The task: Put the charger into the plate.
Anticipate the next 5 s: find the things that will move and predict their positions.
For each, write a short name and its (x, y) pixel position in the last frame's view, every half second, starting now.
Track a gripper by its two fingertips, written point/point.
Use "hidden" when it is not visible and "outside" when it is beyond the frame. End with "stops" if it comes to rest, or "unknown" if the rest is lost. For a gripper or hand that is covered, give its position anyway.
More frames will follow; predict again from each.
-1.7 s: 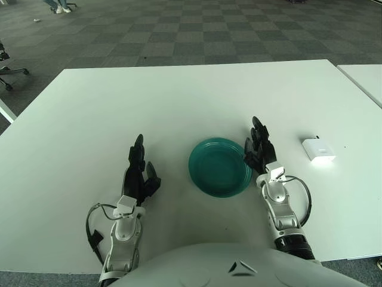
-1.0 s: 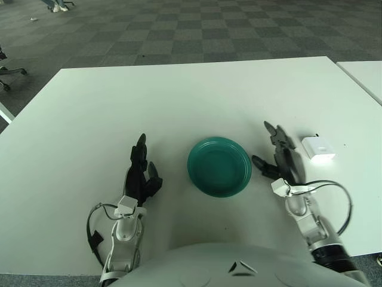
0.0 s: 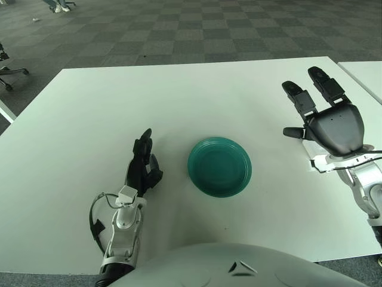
white charger: (318, 149) (318, 149) (318, 149) (318, 149) (317, 147) (317, 144) (317, 139) (316, 135) (314, 134) (312, 134) (309, 135)
left gripper: (152, 155)/(150, 129) (150, 152)/(149, 127) (149, 150)/(149, 125) (147, 149)/(148, 125) (146, 149)/(147, 125) (144, 149)/(146, 125) (141, 149)/(143, 125) (139, 149)/(141, 126) (138, 150)/(141, 127) stops
right gripper: (284, 132)/(284, 83) (291, 140)/(288, 98) (297, 148)/(292, 113) (299, 151)/(294, 119) (297, 150)/(294, 119) (299, 146)/(297, 118) (303, 141)/(306, 115) (306, 141)/(312, 118) (304, 144)/(310, 121) (301, 144)/(306, 121) (298, 144)/(301, 120)

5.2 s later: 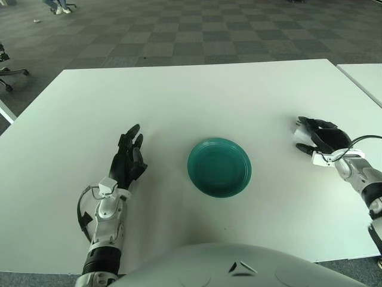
white charger: (308, 135) (297, 136) (306, 132) (306, 132) (306, 132) (308, 133) (311, 133) (313, 132) (313, 132) (303, 122) (279, 100)
left gripper: (135, 148)/(138, 125) (135, 146)/(138, 124) (135, 143)/(141, 123) (135, 142)/(140, 123) (133, 141)/(138, 120) (132, 139)/(136, 119) (131, 137)/(135, 118) (131, 136)/(134, 116) (130, 135)/(134, 116) (129, 134)/(132, 115) (127, 135)/(131, 115)
right gripper: (297, 145)/(298, 120) (292, 152)/(284, 121) (301, 146)/(297, 120) (301, 146)/(297, 119) (300, 144)/(297, 120) (299, 145)/(301, 120) (300, 144)/(306, 119) (301, 143)/(309, 119) (301, 143)/(309, 118) (293, 137)/(296, 107) (272, 117)/(269, 84)

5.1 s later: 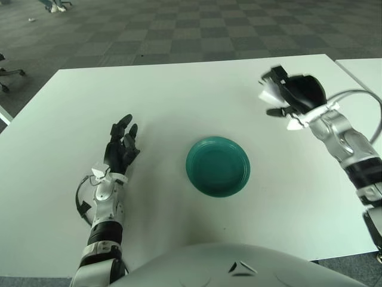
white charger: (273, 94) (230, 102) (212, 126) (212, 141) (212, 152) (216, 160) (219, 164) (223, 165) stops
left gripper: (127, 135)/(131, 115) (124, 135)/(128, 115) (124, 136)/(128, 117) (125, 139)/(129, 119) (127, 141)/(131, 120) (129, 142)/(133, 121) (129, 142)/(133, 121) (130, 142)/(134, 121) (130, 142)/(134, 121) (130, 143)/(135, 122) (133, 144)/(138, 122)
right gripper: (267, 112)/(263, 78) (230, 121)/(217, 87) (217, 146)/(193, 114) (220, 161)/(193, 131) (222, 173)/(194, 143) (226, 181)/(197, 151) (229, 185)/(201, 156) (233, 186)/(205, 158) (233, 184)/(205, 157) (227, 174)/(201, 146) (224, 165)/(201, 135)

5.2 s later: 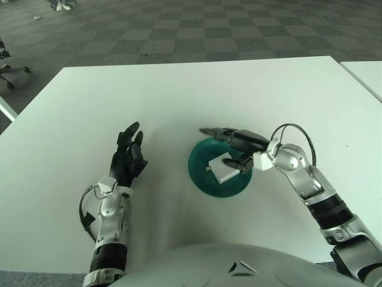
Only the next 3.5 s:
left gripper: (134, 144)/(138, 123) (137, 145)/(140, 123) (143, 147)/(145, 123) (145, 147)/(147, 124) (147, 148)/(149, 124) stops
right gripper: (223, 161)/(201, 130) (247, 142)/(230, 85) (289, 139)/(299, 86) (301, 154)/(303, 114) (310, 148)/(310, 121) (304, 136)/(304, 115) (288, 122)/(287, 106) (276, 115)/(276, 103)

